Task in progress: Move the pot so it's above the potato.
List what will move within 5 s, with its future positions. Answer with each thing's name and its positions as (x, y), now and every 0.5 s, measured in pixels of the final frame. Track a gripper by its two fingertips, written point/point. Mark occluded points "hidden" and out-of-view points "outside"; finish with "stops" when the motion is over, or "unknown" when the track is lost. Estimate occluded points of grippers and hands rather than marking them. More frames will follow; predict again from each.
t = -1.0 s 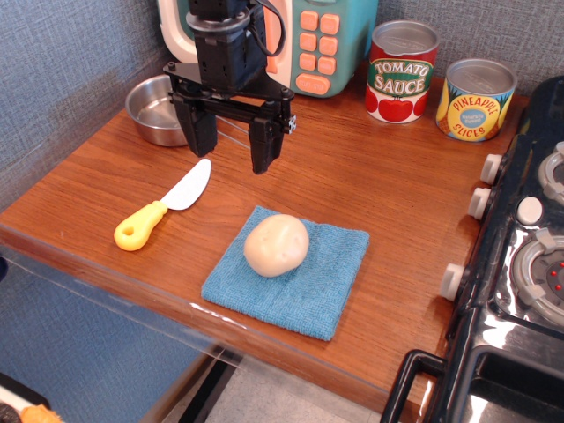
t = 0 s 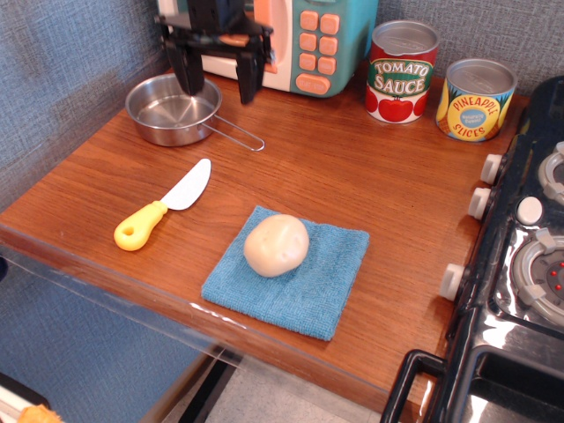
small steel pot with wire handle: (176, 111) (176, 111) (176, 111) (178, 110) (186, 108) (198, 94) (226, 68) (297, 114) (337, 171) stops
black robot gripper: (192, 93)/(247, 101) (192, 64)/(244, 71) (205, 100)/(255, 108) (209, 114)/(252, 124) (220, 123)/(234, 127) (235, 107)/(248, 111) (266, 78)/(279, 81) (339, 122)/(352, 125) (376, 182)/(390, 186) (364, 179)/(406, 178) (359, 127)/(429, 128)

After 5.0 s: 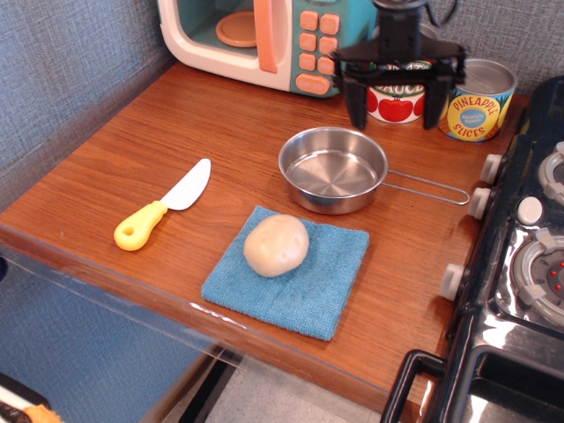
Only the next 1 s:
black robot gripper: (359, 127)/(429, 128) (281, 108)/(342, 120) (231, 108)/(287, 127)

